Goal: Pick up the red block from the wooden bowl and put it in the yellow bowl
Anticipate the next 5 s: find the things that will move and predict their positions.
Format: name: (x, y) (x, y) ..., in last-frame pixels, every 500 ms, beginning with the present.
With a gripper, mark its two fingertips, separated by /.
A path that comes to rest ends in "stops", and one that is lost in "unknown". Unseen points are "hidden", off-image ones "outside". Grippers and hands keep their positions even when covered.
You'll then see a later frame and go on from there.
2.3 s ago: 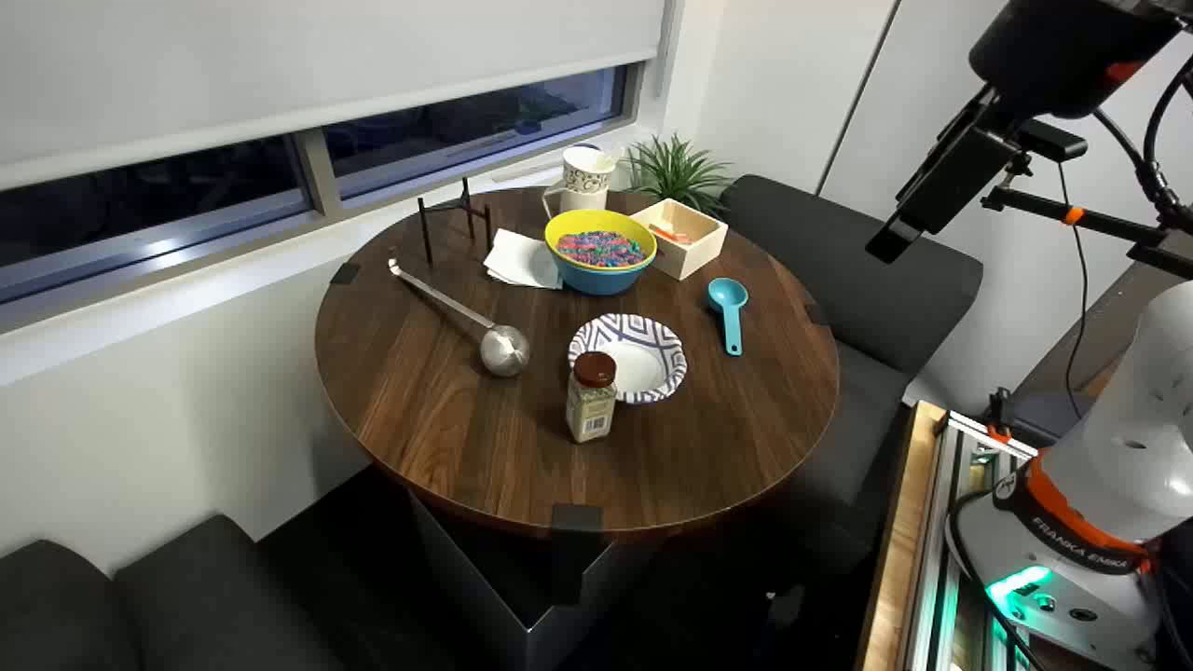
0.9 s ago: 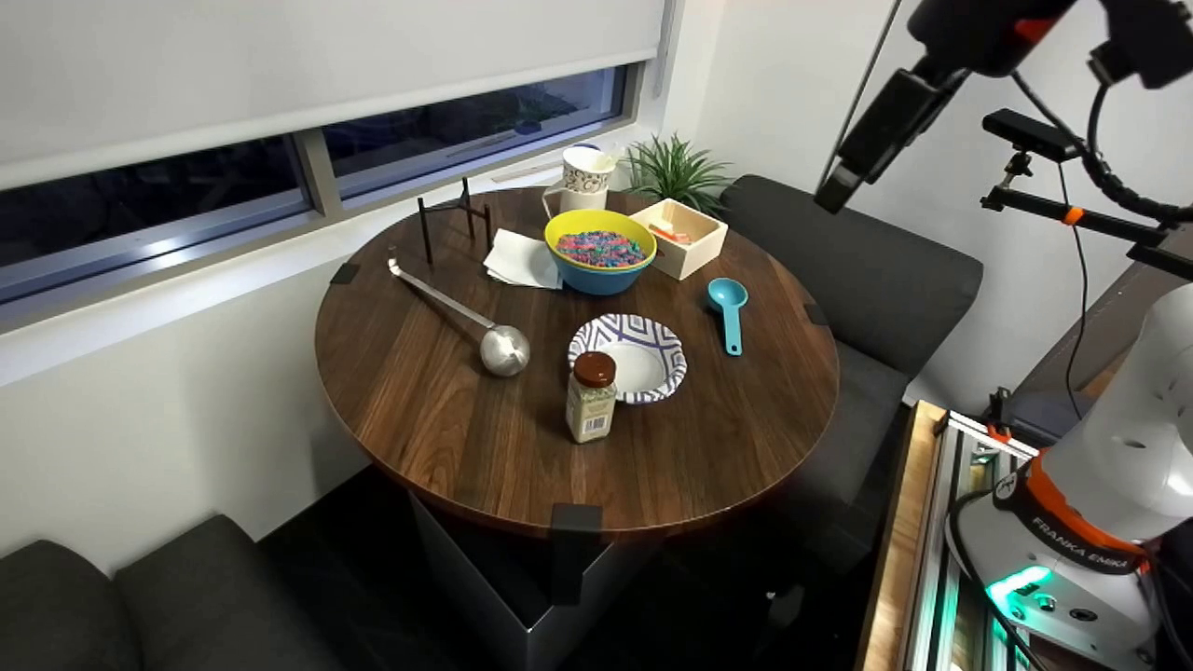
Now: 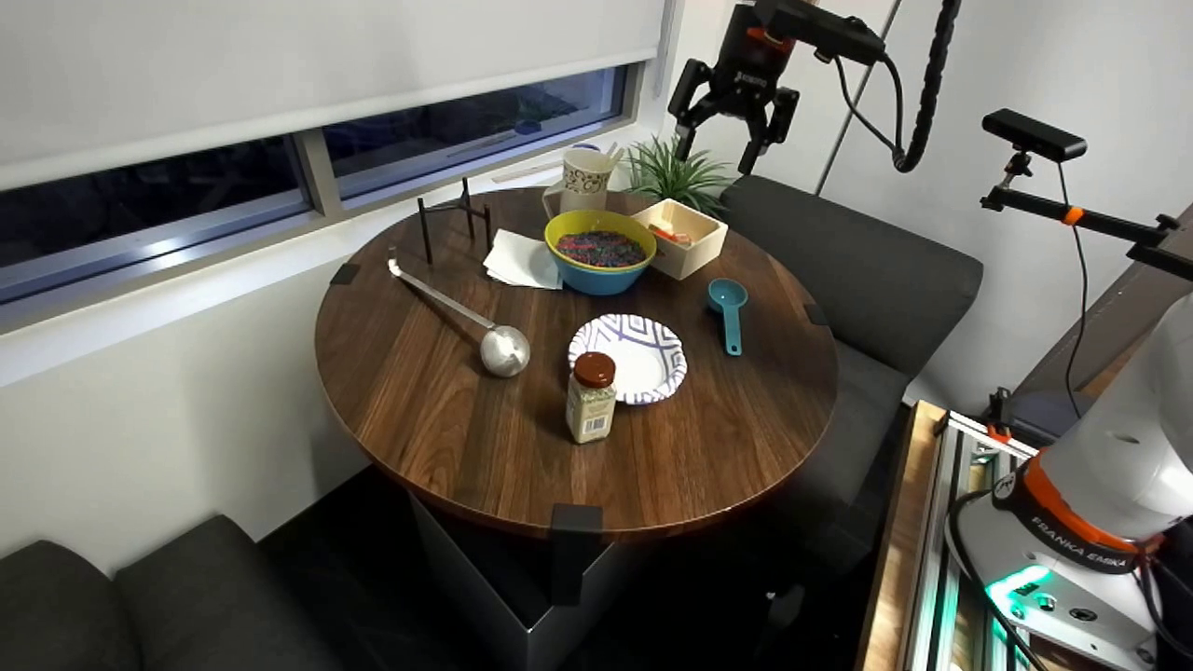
gripper: (742, 174)/(684, 162) (753, 173)/(697, 155) (744, 171)/(687, 150) (715, 201)/(663, 183) (700, 210)/(656, 189) (696, 222)/(655, 203) (690, 234)/(654, 218) (683, 243)/(649, 228) (680, 246)/(650, 232) (672, 243)/(654, 234) (667, 229)/(653, 222)

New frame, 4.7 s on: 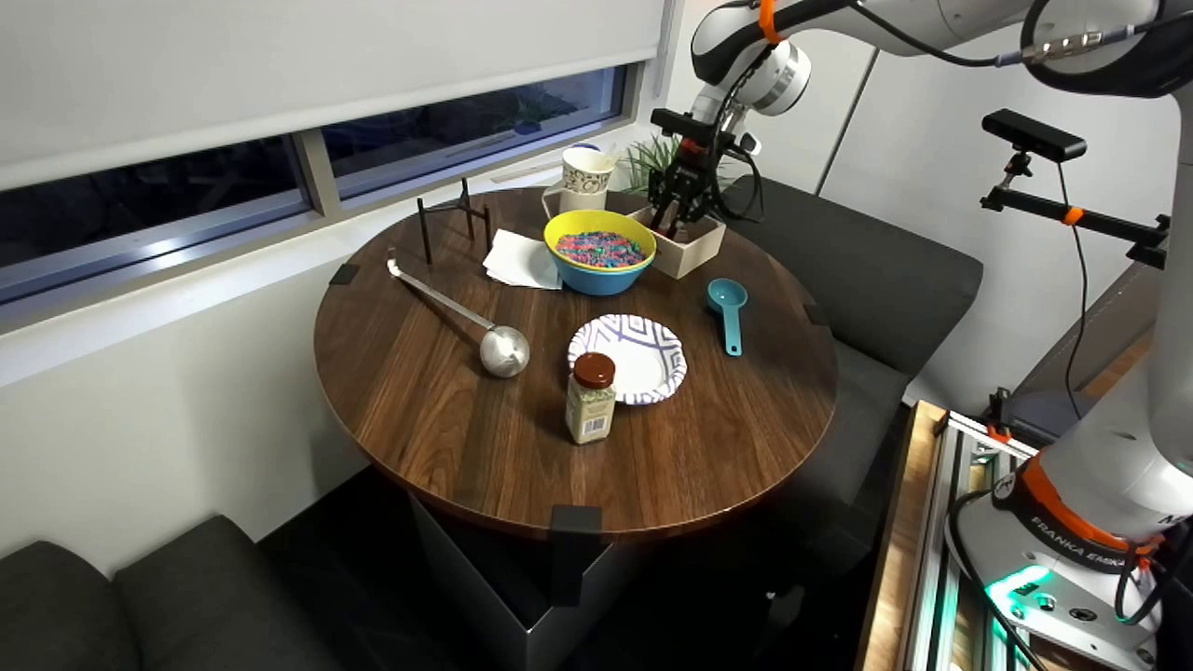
red block: (665, 235) (665, 216) (669, 203) (673, 191) (654, 199) (634, 210) (612, 222) (600, 229) (598, 231) hidden hidden
gripper: (668, 240)/(654, 233) (678, 211)/(663, 204) (707, 169)/(689, 163) (686, 183)/(666, 177) (685, 180)/(665, 175) (646, 203)/(626, 201) (621, 223)/(602, 222) (612, 222)/(593, 222) (608, 225)/(589, 226) (614, 225)/(594, 227) (606, 230)/(586, 232)

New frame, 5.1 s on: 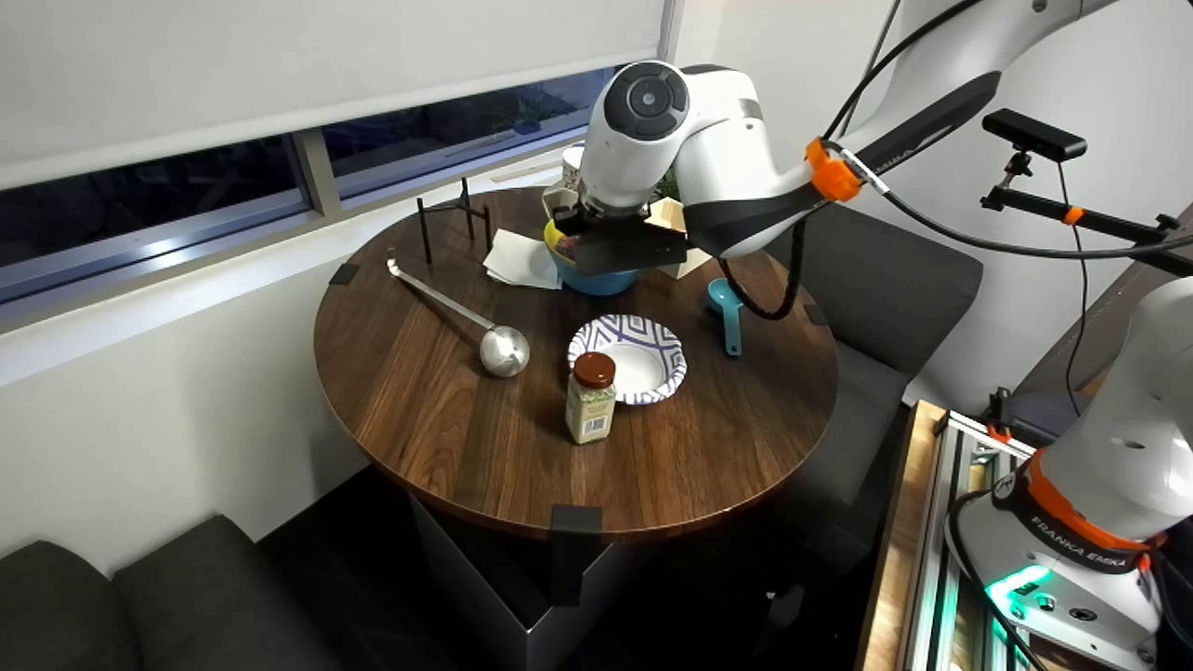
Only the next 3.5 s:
gripper: (604, 232)/(584, 235) (605, 231)/(585, 234) (603, 232)/(584, 235) (604, 232)/(585, 235) (606, 233)/(584, 238) (618, 237)/(567, 245) (620, 199)/(565, 209) (639, 139)/(580, 150)

